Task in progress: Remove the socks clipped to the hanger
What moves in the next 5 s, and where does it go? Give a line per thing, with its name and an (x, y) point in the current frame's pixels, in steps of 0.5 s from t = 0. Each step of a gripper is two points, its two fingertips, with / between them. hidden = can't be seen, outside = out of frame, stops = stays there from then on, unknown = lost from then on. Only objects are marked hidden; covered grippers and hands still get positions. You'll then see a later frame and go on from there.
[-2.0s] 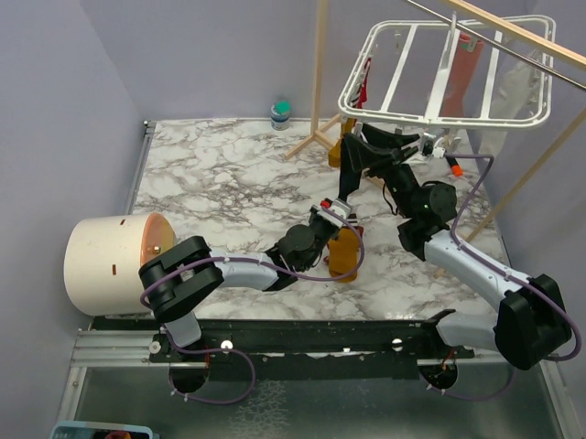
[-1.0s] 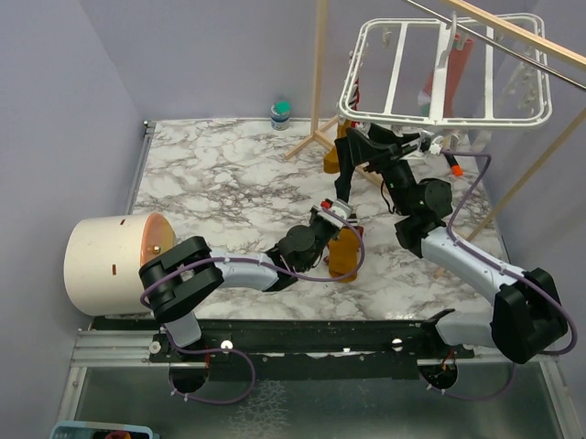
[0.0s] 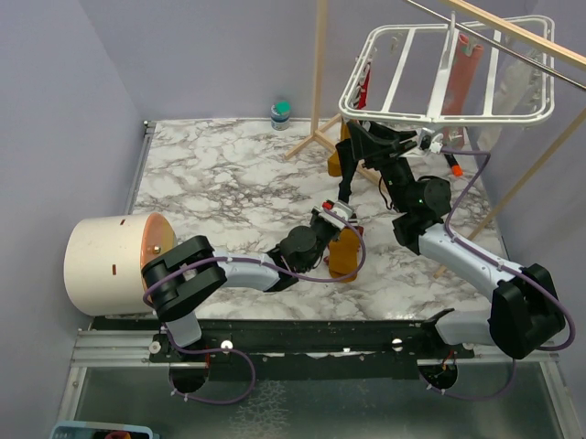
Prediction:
black sock: (346, 169) (344, 198) (339, 235) (332, 257) (327, 254) (322, 250) stops
mustard sock with striped cuff: (340, 146) (337, 146) (339, 150) (344, 158) (344, 159) (345, 161) (348, 144) (347, 139) (348, 146) (346, 151) (346, 160)
red patterned sock: (363, 90) (346, 97) (351, 96) (357, 99) (348, 106) (340, 112) (344, 95) (340, 102) (341, 105) (335, 109) (337, 110)
pink sock with teal patches: (461, 81) (442, 78) (437, 82) (439, 89) (436, 90) (433, 91) (417, 82) (424, 84) (416, 86) (413, 87) (411, 94)
white sock: (504, 99) (499, 95) (496, 95) (495, 95) (493, 92) (490, 89) (485, 88) (479, 91) (476, 86) (474, 81) (476, 88)
robot's left gripper: (344, 203)/(344, 203) (344, 203)/(344, 203) (345, 225)/(346, 226) (324, 247)/(346, 272) (323, 217)/(345, 249) (300, 183)/(330, 200) (323, 157)/(349, 175) (336, 151)/(358, 171) (348, 155)/(364, 173) (342, 174)/(356, 191) (344, 182)/(346, 184)
robot's right gripper: (351, 121)/(361, 116) (353, 119)/(360, 116) (359, 118)/(366, 114) (370, 122)/(377, 118) (368, 128)/(375, 124) (375, 128)/(382, 125) (374, 130)/(384, 125) (394, 127)/(407, 123) (405, 126)/(423, 123) (413, 128)/(432, 126) (410, 130)/(429, 128)

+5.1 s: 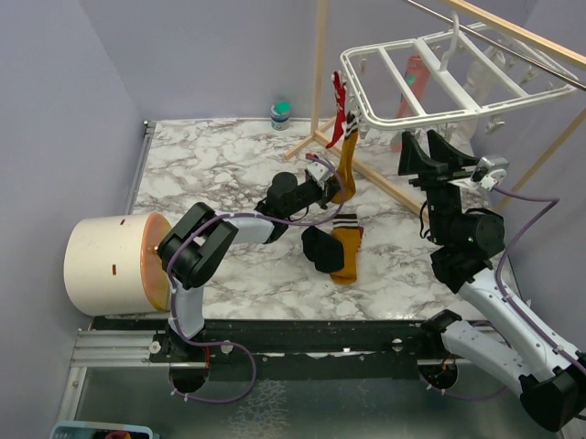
mustard sock with striped cuff: (346, 162) (342, 169) (354, 177) (356, 180) (358, 180) (359, 181) (359, 181) (358, 181) (352, 182) (346, 183) (348, 253)
red patterned sock: (338, 110) (339, 114) (343, 122) (343, 123) (343, 116) (346, 119) (345, 119) (340, 117) (341, 116) (342, 116) (341, 123)
pink sock with teal patches: (410, 96) (417, 96) (413, 88) (410, 86) (414, 86) (415, 88) (415, 88) (415, 87) (416, 87) (418, 87) (410, 91)
white sock: (477, 90) (476, 90) (479, 78) (473, 74) (478, 78) (477, 78) (477, 78) (473, 80) stops
robot's left gripper: (345, 182)/(345, 182) (343, 192)/(343, 192) (354, 208)/(354, 208) (354, 209)/(354, 209) (359, 209)/(359, 209) (360, 210)/(360, 210) (360, 210)/(360, 210) (359, 208)/(359, 208) (358, 207)/(358, 207) (357, 207)/(357, 207) (360, 232)/(362, 233)
robot's right gripper: (407, 131)/(430, 128) (376, 154)/(408, 151) (357, 162)/(383, 156) (352, 142)/(373, 138) (352, 130)/(374, 127) (347, 122)/(371, 120) (348, 120)/(373, 119) (350, 114)/(371, 113) (352, 111)/(367, 111) (355, 111)/(364, 111) (367, 111)/(376, 111)

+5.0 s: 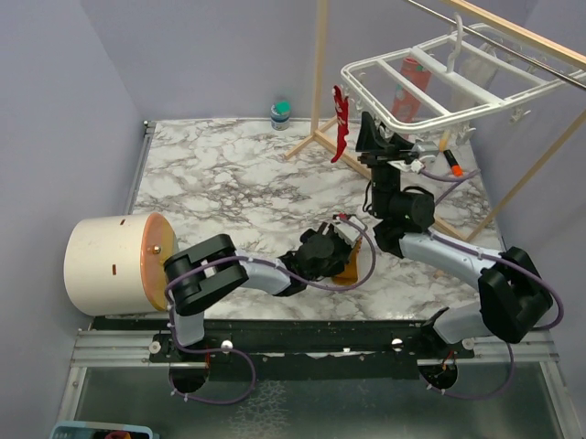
red patterned sock: (341, 123) (339, 137) (343, 140) (349, 145) (348, 148) (348, 157) (351, 168) (355, 177) stops
pink sock with teal patches: (410, 91) (396, 90) (385, 97) (376, 105) (370, 111) (379, 111) (387, 106) (381, 101) (379, 100) (376, 102) (374, 102)
white sock: (472, 82) (448, 84) (432, 82) (418, 79) (414, 76) (426, 74) (434, 74) (427, 72) (422, 71) (411, 70) (415, 72)
robot's left gripper: (360, 231)/(361, 233) (334, 220)/(360, 243) (313, 184)/(343, 199) (331, 164)/(362, 177) (352, 167)/(352, 167) (346, 183)/(346, 183) (352, 196)/(352, 196) (358, 202)/(358, 202) stops
robot's right gripper: (367, 111)/(376, 111) (380, 120)/(389, 120) (397, 129)/(407, 129) (417, 138)/(427, 138) (421, 139)/(434, 140) (400, 154)/(428, 155) (356, 164)/(380, 158) (347, 148)/(371, 142) (349, 142)/(374, 134) (353, 139)/(371, 134) (355, 132)/(369, 128)

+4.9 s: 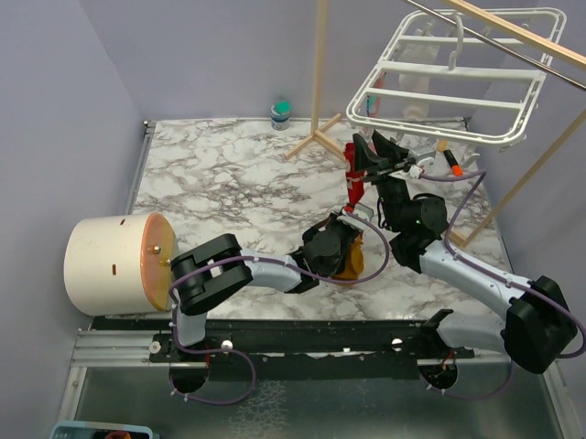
red patterned sock: (353, 181) (354, 181) (342, 209) (322, 228) (304, 241) stops
pink sock with teal patches: (374, 102) (376, 102) (370, 112) (365, 117) (362, 122) (362, 122) (362, 122) (362, 122) (360, 124) (355, 130) (339, 132)
white sock: (417, 73) (412, 70) (414, 81) (399, 86) (385, 91) (386, 91) (386, 91) (385, 91) (389, 90) (399, 88) (388, 93)
robot's left gripper: (354, 203)/(354, 203) (354, 204)/(354, 204) (337, 208)/(340, 210) (310, 215)/(337, 241) (309, 192)/(338, 215) (342, 167)/(367, 189) (349, 153)/(373, 174) (347, 138)/(372, 155) (361, 141)/(371, 147) (350, 145)/(351, 146) (334, 145)/(334, 145)
robot's right gripper: (355, 133)/(371, 129) (356, 129)/(367, 126) (365, 128)/(375, 125) (381, 132)/(392, 129) (392, 142)/(403, 138) (390, 143)/(402, 138) (392, 143)/(404, 139) (390, 143)/(402, 139) (389, 144)/(402, 139) (380, 160)/(418, 147) (369, 200)/(399, 193)

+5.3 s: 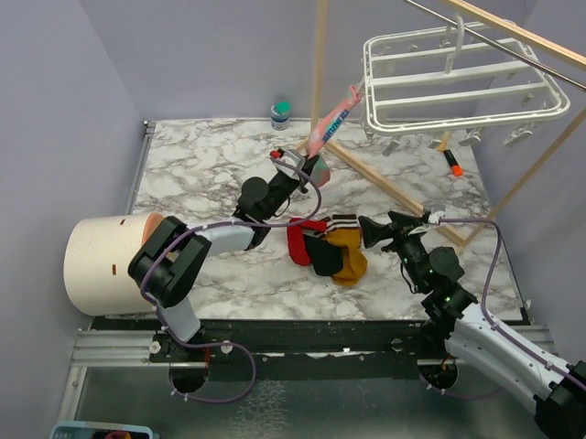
pink sock with teal patches: (329, 134) (337, 152) (345, 171) (353, 190) (357, 193) stops
white sock: (381, 97) (365, 110) (350, 123) (334, 136) (338, 138) (339, 134) stops
robot's left gripper: (317, 154)/(317, 154) (305, 175)/(305, 175) (331, 213)/(332, 213) (347, 219)/(347, 219) (356, 221)/(356, 221) stops
robot's right gripper: (361, 216)/(388, 211) (352, 221)/(379, 215) (354, 203)/(382, 193) (373, 158)/(403, 150) (371, 136)/(399, 133) (363, 130)/(390, 128) (357, 128)/(382, 127) (355, 128)/(379, 126) (356, 121)/(381, 120) (360, 118)/(379, 118) (362, 118)/(377, 118)

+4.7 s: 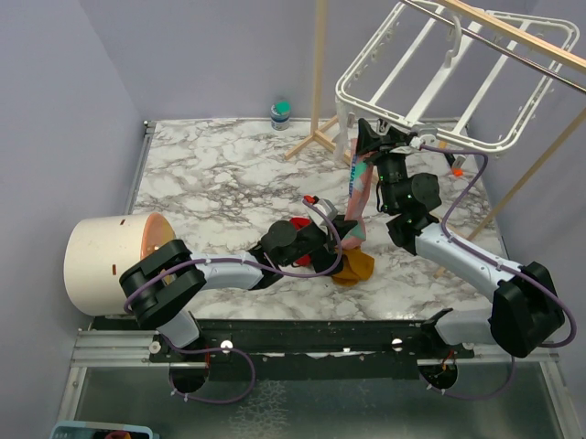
robot's right gripper: (361, 118)/(378, 118) (364, 118)/(375, 118) (364, 118)/(373, 118) (361, 119)/(372, 118) (348, 127)/(382, 120) (378, 129)/(401, 127) (365, 134)/(387, 131) (364, 128)/(381, 126) (371, 122)/(384, 121) stops

